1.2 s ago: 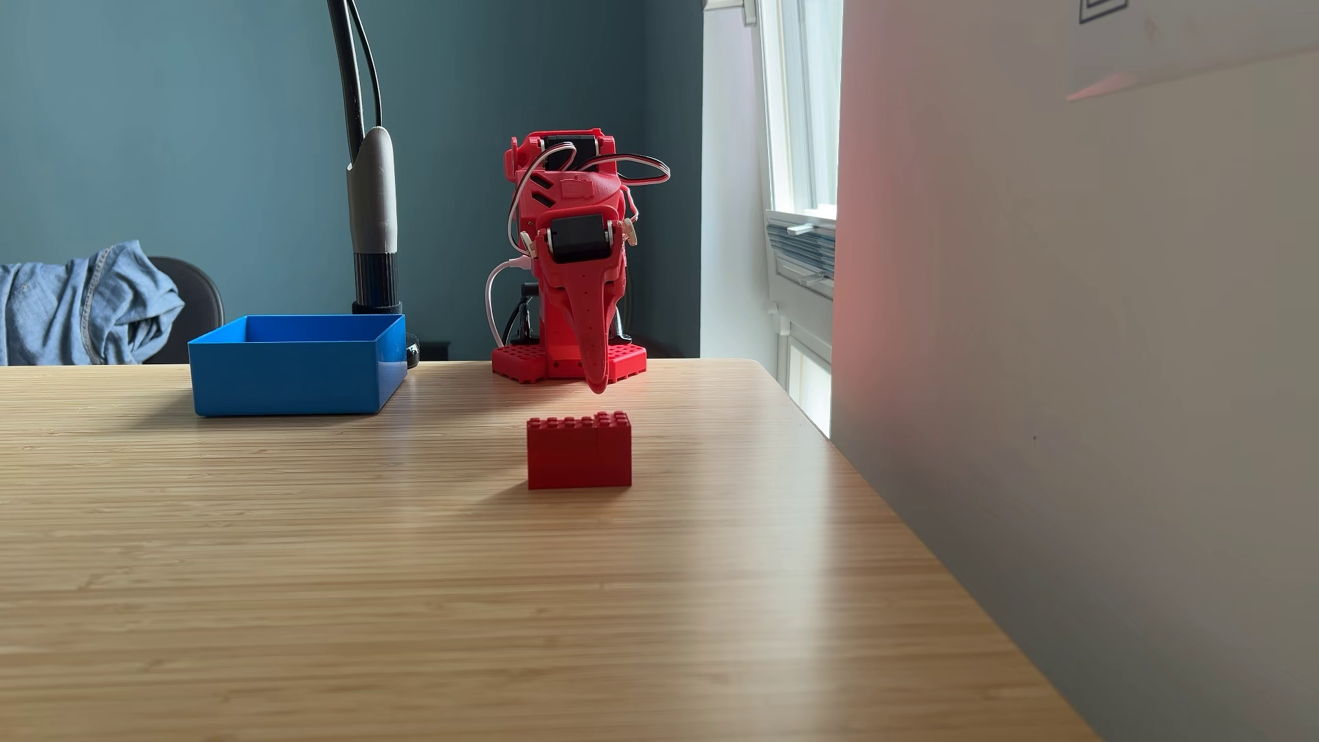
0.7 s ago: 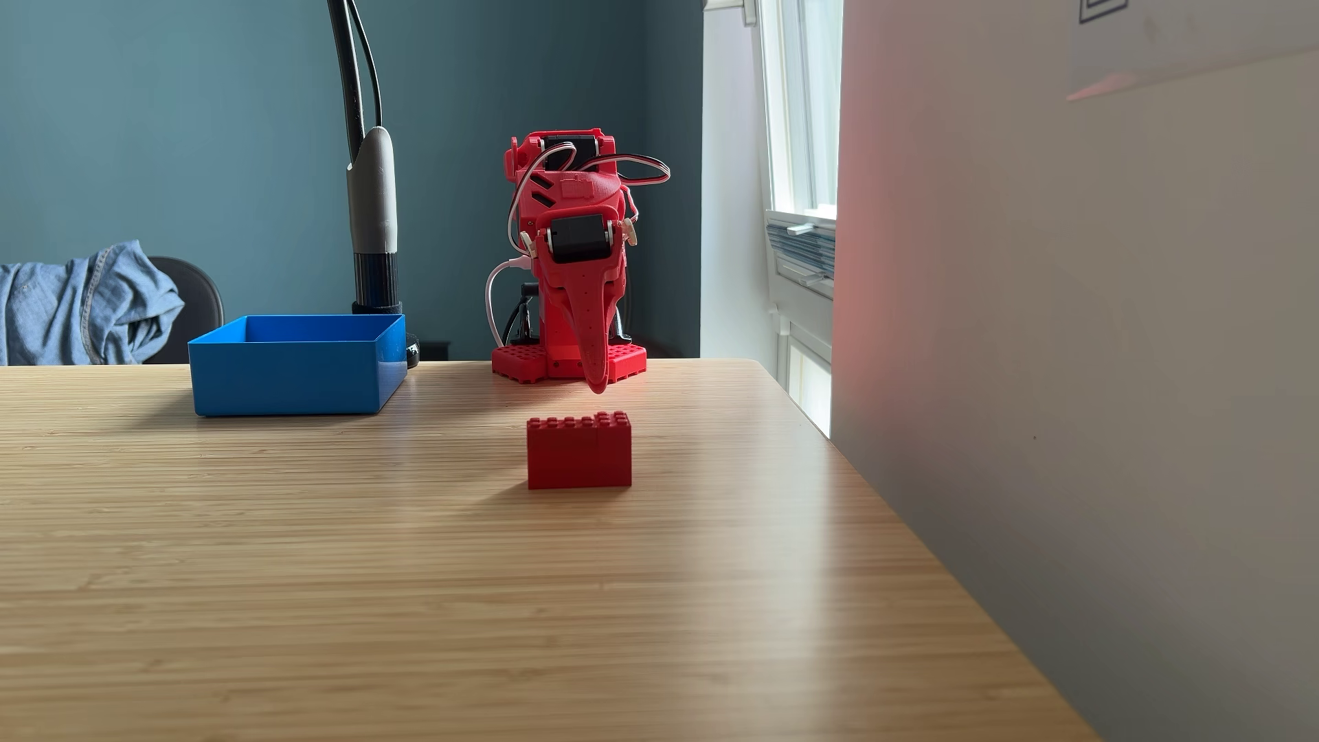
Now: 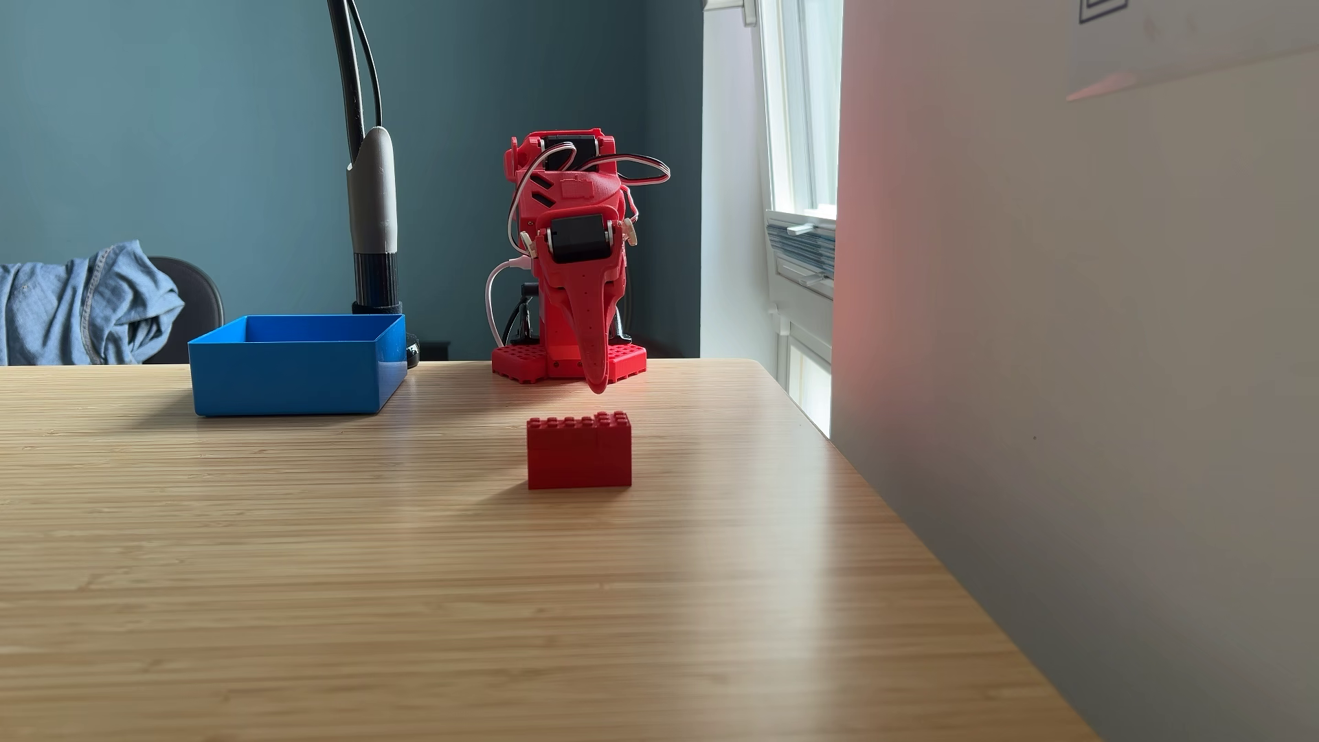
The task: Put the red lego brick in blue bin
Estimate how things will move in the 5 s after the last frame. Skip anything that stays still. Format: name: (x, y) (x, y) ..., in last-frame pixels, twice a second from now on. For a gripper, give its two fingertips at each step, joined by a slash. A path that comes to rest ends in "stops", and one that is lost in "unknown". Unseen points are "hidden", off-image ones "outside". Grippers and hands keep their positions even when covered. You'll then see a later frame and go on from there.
gripper: (596, 416)/(596, 416) (596, 416)/(596, 416) (596, 416)/(596, 416) (601, 400)/(601, 400) (606, 375)/(605, 373) (567, 352)/(552, 338) (551, 349)/(529, 343) (549, 398)/(529, 410) (548, 443)/(533, 462) (565, 472)/(555, 490) (581, 467)/(576, 474)

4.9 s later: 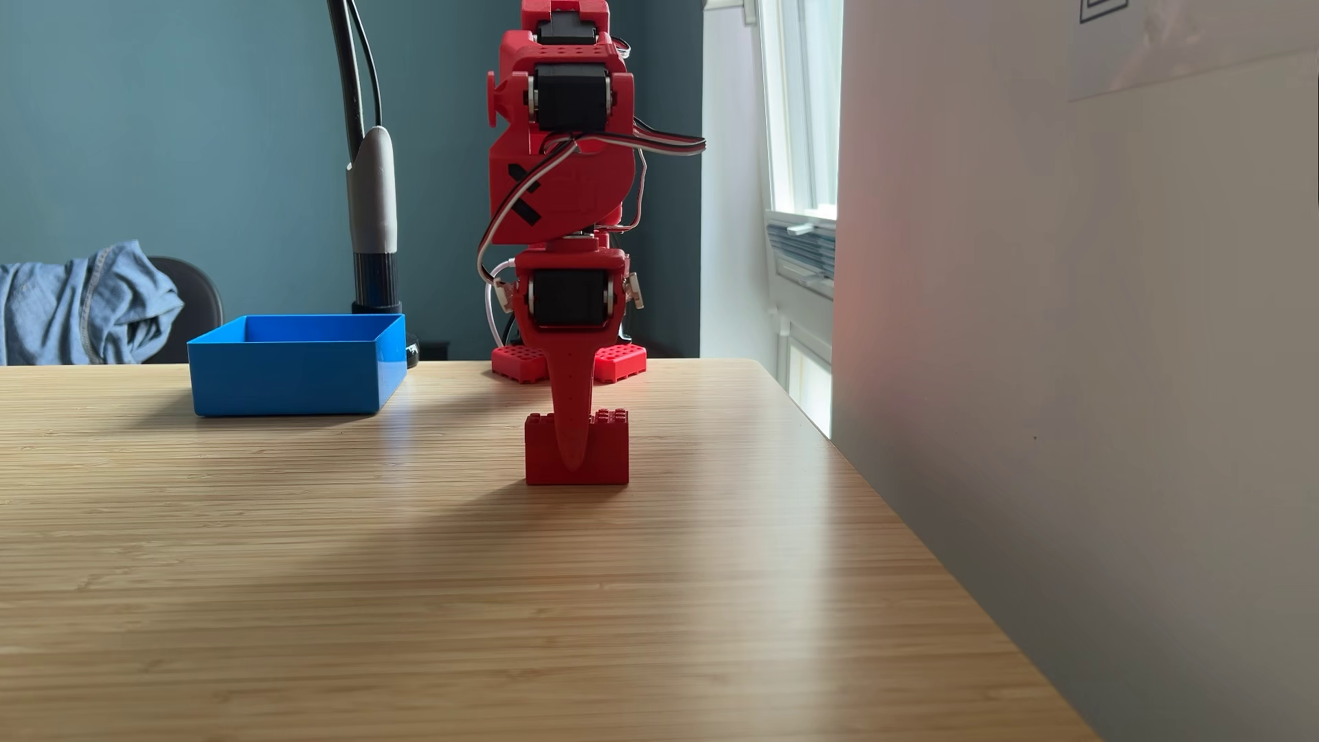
red lego brick: (577, 447) (525, 423) (440, 357) (356, 276) (306, 243) (310, 283) (321, 327) (326, 354) stops
gripper: (581, 468)/(577, 474) (542, 452)/(535, 458) (403, 356)/(390, 361) (328, 285)/(312, 288) (314, 244)/(299, 244) (322, 291)/(308, 293) (323, 343)/(310, 345) (341, 363)/(328, 366) (341, 365)/(303, 374) (333, 291)/(298, 298) (361, 273)/(361, 273)

